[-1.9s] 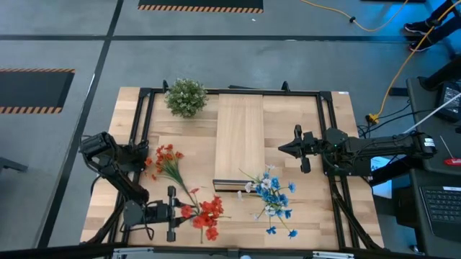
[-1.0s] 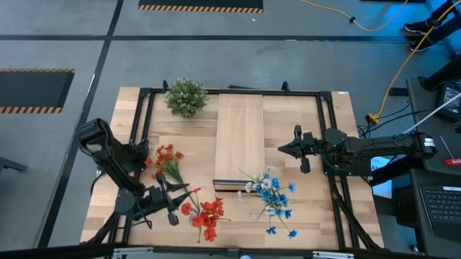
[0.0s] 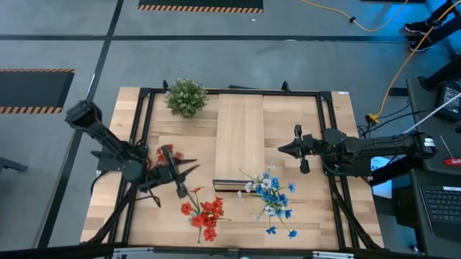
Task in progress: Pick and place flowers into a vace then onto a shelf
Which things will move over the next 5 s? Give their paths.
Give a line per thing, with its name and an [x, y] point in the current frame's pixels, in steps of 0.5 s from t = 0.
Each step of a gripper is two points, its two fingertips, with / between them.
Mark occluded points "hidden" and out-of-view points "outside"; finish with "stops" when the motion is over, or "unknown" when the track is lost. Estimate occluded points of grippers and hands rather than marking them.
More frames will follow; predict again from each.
robot's left gripper: [198, 159]/[200, 163] [207, 155]/[207, 156] [201, 151]/[201, 151] [199, 171]/[199, 171] [178, 177]/[178, 177] [174, 175]/[175, 175] [175, 170]/[180, 169] [165, 173]/[174, 172] [172, 176]/[180, 174] [173, 185]/[181, 184] [175, 185]/[183, 183]

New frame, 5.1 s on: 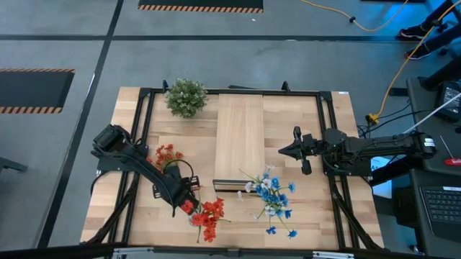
orange flower bouquet: [167, 165] [167, 164] [168, 163] [173, 160] [176, 159] [176, 159] [176, 158] [177, 159] [178, 156] [181, 144] [187, 133]
robot's left gripper: [175, 184]/[183, 183] [176, 180]/[184, 179] [176, 178]/[184, 177] [177, 174]/[180, 174] [176, 174]/[180, 174] [175, 170]/[181, 170] [176, 170]/[182, 169] [179, 171]/[182, 171] [176, 171]/[177, 171] [179, 161]/[179, 161] [180, 148]/[180, 148]

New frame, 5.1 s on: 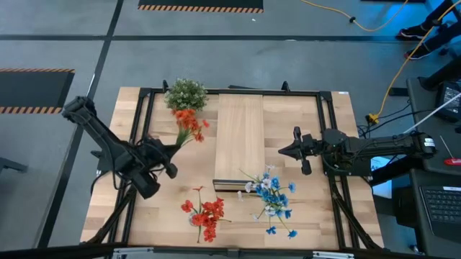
orange flower bouquet: [188, 131] [191, 132] [187, 154] [181, 176] [168, 196] [157, 216] [166, 226] [175, 226] [181, 225] [185, 225] [190, 225]
robot's left gripper: [179, 146]/[180, 146] [183, 143]/[183, 144] [193, 169]/[193, 170] [182, 181]/[182, 182] [175, 202]/[175, 203] [173, 219]/[173, 219] [184, 229]/[184, 229] [191, 228]/[190, 229] [191, 226]/[190, 227] [190, 228]/[190, 229] [197, 227]/[196, 228]

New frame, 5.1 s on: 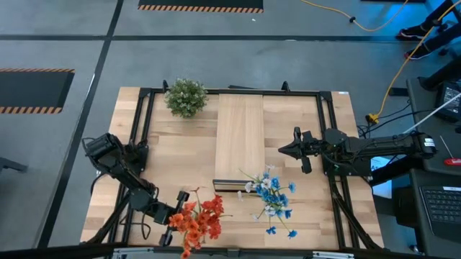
orange flower bouquet: [191, 225] [194, 225] [194, 222] [190, 223] [189, 227] [189, 231] [188, 235] stops
robot's left gripper: [197, 228]/[197, 228] [199, 226]/[198, 227] [201, 219]/[199, 226] [198, 216]/[195, 228] [192, 217]/[190, 229] [185, 205]/[186, 217] [181, 191]/[184, 202] [185, 184]/[189, 195] [192, 181]/[197, 189] [195, 161]/[196, 162] [193, 148]/[193, 148]

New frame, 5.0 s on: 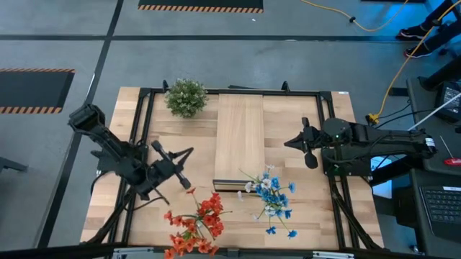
robot's left gripper: [193, 148]/[193, 148] [211, 183]/[211, 183] [207, 172]/[207, 172] stops
robot's right gripper: [284, 145]/[284, 145] [284, 145]/[284, 145] [286, 150]/[286, 150] [292, 164]/[292, 164] [297, 189]/[297, 189] [296, 199]/[296, 198] [287, 206]/[287, 204] [285, 208]/[285, 200] [281, 210]/[282, 198] stops

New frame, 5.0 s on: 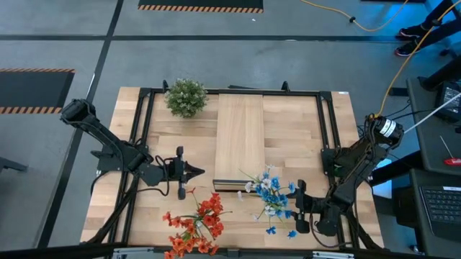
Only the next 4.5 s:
vase with blue and white flowers: [271, 200] [271, 200] [269, 200] [266, 200] [269, 199] [278, 195] [287, 192] [298, 164] [294, 146] [288, 130]
robot's left gripper: [205, 171]/[205, 171] [205, 171]/[205, 171] [205, 172]/[205, 172] [205, 172]/[205, 172] [205, 172]/[205, 172] [205, 172]/[205, 172] [205, 172]/[205, 172] [208, 156]/[208, 156] [210, 139]/[210, 139] [212, 138]/[212, 138]
robot's right gripper: [280, 211]/[280, 199] [274, 211]/[275, 199] [270, 212]/[272, 199] [271, 208]/[272, 201] [271, 206]/[272, 200] [277, 209]/[277, 204] [283, 194]/[284, 188] [285, 163]/[286, 157] [278, 148]/[278, 142] [266, 132]/[266, 126]

